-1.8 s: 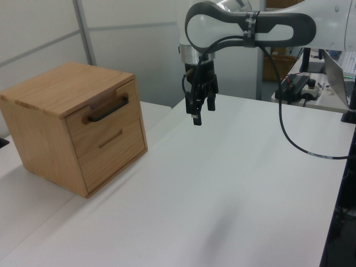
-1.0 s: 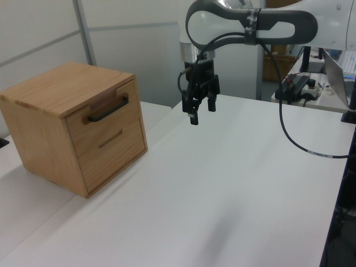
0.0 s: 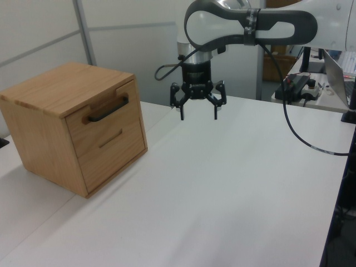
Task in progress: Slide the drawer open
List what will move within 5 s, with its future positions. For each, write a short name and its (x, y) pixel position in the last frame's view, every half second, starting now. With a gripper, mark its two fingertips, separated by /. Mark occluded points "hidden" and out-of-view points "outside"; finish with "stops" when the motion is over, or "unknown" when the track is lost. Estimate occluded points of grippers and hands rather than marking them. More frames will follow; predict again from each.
wooden drawer with black handle: (87, 113) (87, 113) (87, 113) (87, 113) (87, 113) (87, 113) (87, 113) (89, 114) (96, 116) (107, 119) (116, 122)
gripper: (214, 119)/(184, 119) (172, 127)/(148, 114) (136, 137)/(118, 117) (122, 131)/(109, 108) (115, 119)/(105, 95) (112, 115)/(105, 100) (110, 114)/(108, 110) (114, 115)/(111, 111) (123, 118)/(121, 114) (136, 125)/(133, 121) (146, 127)/(143, 123)

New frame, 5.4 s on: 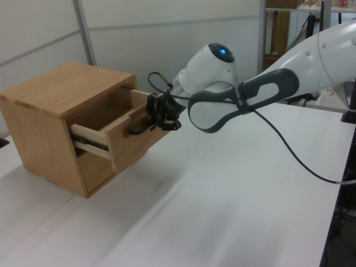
wooden drawer with black handle: (120, 123) (124, 124) (131, 127) (137, 129) stops
gripper: (152, 129)/(148, 124) (159, 126)/(156, 122) (169, 130)/(165, 127) (179, 128)/(175, 125) (188, 119)/(176, 112) (210, 116)/(182, 108) (221, 117)/(191, 121) (218, 114)/(197, 124) (218, 114)/(202, 128) (219, 116)/(205, 131) (220, 98)/(206, 113)

